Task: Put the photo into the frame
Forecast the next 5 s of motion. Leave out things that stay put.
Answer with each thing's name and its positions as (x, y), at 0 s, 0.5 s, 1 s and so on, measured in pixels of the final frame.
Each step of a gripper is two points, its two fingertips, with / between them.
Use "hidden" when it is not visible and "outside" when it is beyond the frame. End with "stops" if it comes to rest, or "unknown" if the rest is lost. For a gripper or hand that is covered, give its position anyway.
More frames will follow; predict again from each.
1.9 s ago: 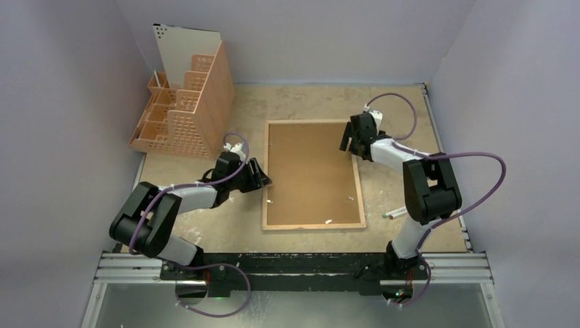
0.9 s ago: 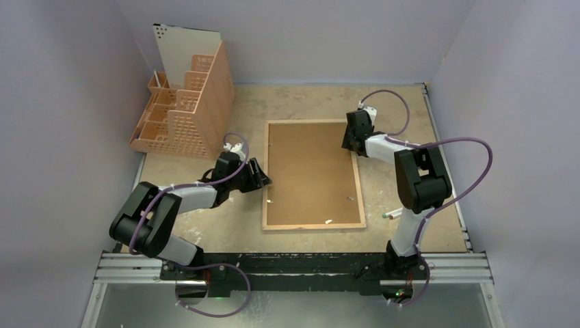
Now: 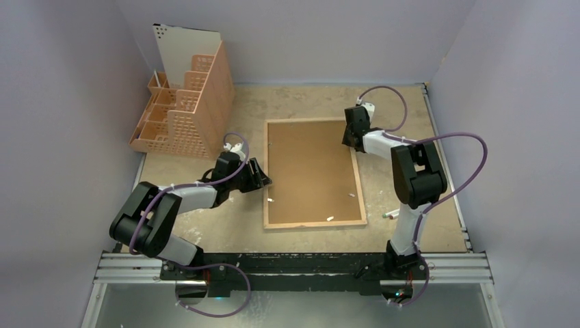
picture frame with photo: (314, 172) (314, 172) (314, 172) (307, 175) (304, 178) stops
robot's right gripper: (350, 140)/(357, 141) (348, 142)/(366, 148) (348, 175)/(365, 182) (339, 188)/(353, 193) (332, 202)/(350, 206) (336, 213)/(352, 217) (337, 212)/(352, 216) (340, 212)/(350, 215) (339, 212)/(353, 217) (342, 212)/(350, 216) (347, 212)/(351, 213)

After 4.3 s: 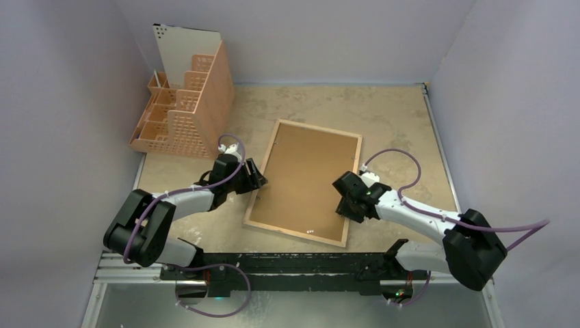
picture frame with photo: (305, 181) (305, 181) (306, 180) (303, 177) (298, 172) (296, 170) (296, 170) (298, 167) (301, 163) (304, 160) (310, 163)
robot's left gripper: (254, 184)/(266, 180) (254, 186)/(265, 182) (251, 191)/(266, 187) (237, 197)/(253, 192) (237, 214)/(253, 208) (234, 210)/(250, 202) (240, 222)/(255, 215) (251, 224)/(264, 215) (252, 208)/(266, 200) (252, 204)/(267, 197) (252, 196)/(267, 190)
robot's right gripper: (341, 212)/(350, 216) (348, 213)/(349, 214) (341, 202)/(354, 209) (338, 193)/(350, 200) (331, 183)/(343, 190) (333, 170)/(350, 180) (324, 130)/(341, 138) (324, 112)/(340, 118) (328, 100)/(345, 103) (325, 112)/(342, 111) (338, 123)/(354, 122)

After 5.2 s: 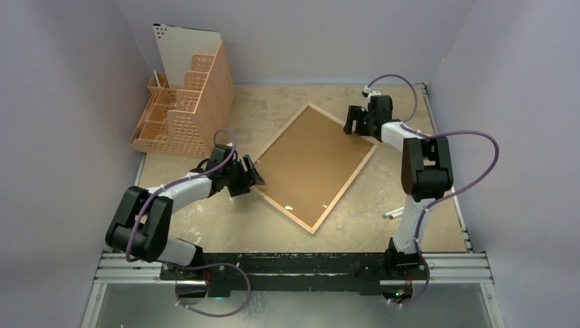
picture frame with photo: (314, 167) (322, 161) (327, 154) (331, 147) (336, 142) stops
robot's left gripper: (250, 189)/(264, 182) (260, 177)/(273, 170) (260, 166)/(270, 161) (265, 150)/(272, 148) (271, 138)/(277, 136) stops
robot's right gripper: (343, 130)/(360, 131) (339, 157)/(354, 162) (316, 154)/(330, 156) (292, 169)/(298, 169) (286, 161)/(291, 161) stops

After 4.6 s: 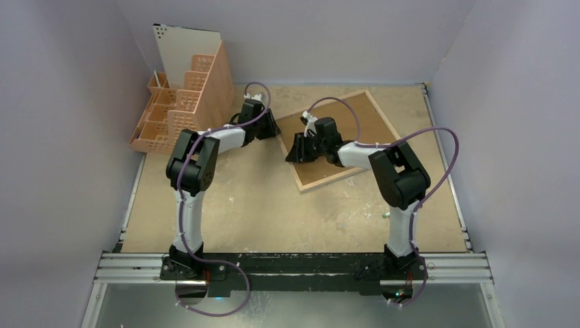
robot's left gripper: (274, 134)/(280, 132) (274, 134)/(280, 132) (274, 134)/(280, 132) (273, 133)/(280, 132) (273, 133)/(281, 131) (273, 133)/(281, 131) (273, 131)/(281, 129) (273, 128)/(281, 126) (269, 129)/(281, 126) (261, 125)/(279, 126) (280, 110)/(295, 113)
robot's right gripper: (287, 160)/(293, 159) (286, 161)/(292, 160) (285, 163)/(291, 161) (290, 165)/(299, 164) (287, 159)/(294, 158) (286, 161)/(293, 159) (287, 163)/(292, 161) (286, 164)/(292, 162) (286, 163)/(296, 160) (324, 149)/(341, 155) (340, 175)/(357, 186)

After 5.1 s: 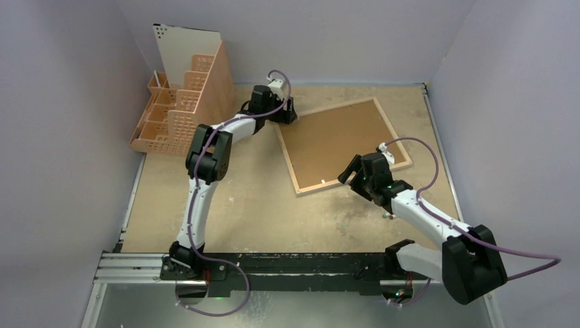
picture frame with photo: (342, 145) (338, 152) (326, 161) (315, 172) (311, 179) (310, 180) (310, 180) (308, 179) (304, 175) (302, 173) (290, 162)
robot's left gripper: (282, 113)/(297, 117) (281, 128)/(287, 130) (261, 158)/(267, 158) (253, 191)/(258, 190) (254, 206)/(258, 206) (255, 209)/(260, 208) (253, 210)/(262, 207) (252, 204)/(264, 200) (265, 200)/(271, 196) (262, 198)/(266, 196) (254, 163)/(260, 163)
robot's right gripper: (340, 177)/(357, 188) (339, 178)/(355, 189) (330, 164)/(346, 172) (286, 148)/(301, 152) (263, 161)/(278, 162) (264, 164)/(276, 164) (269, 165)/(270, 165) (265, 166)/(265, 166) (261, 160)/(261, 160) (251, 154)/(266, 155) (262, 120)/(280, 124)

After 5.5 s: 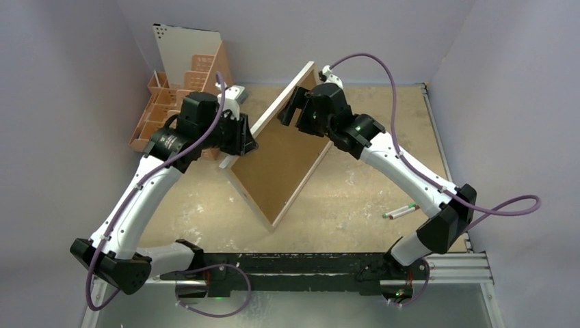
picture frame with photo: (281, 150) (277, 149) (274, 149) (279, 151) (293, 154) (315, 168) (321, 192) (310, 193) stops
robot's left gripper: (251, 143)/(257, 144) (248, 140)/(254, 143) (244, 141)/(251, 144) (248, 129)/(258, 136) (250, 130)/(265, 137) (249, 146)/(265, 147) (253, 158)/(268, 157) (251, 149)/(269, 147) (247, 150)/(266, 148) (248, 152)/(266, 151) (252, 164)/(270, 161)
robot's right gripper: (280, 115)/(302, 122) (266, 97)/(288, 105) (267, 105)/(287, 111) (277, 110)/(291, 115) (297, 122)/(311, 127) (323, 153)/(336, 158) (337, 190)/(352, 198) (330, 195)/(342, 201) (330, 195)/(346, 204) (337, 194)/(356, 206) (336, 189)/(355, 203)

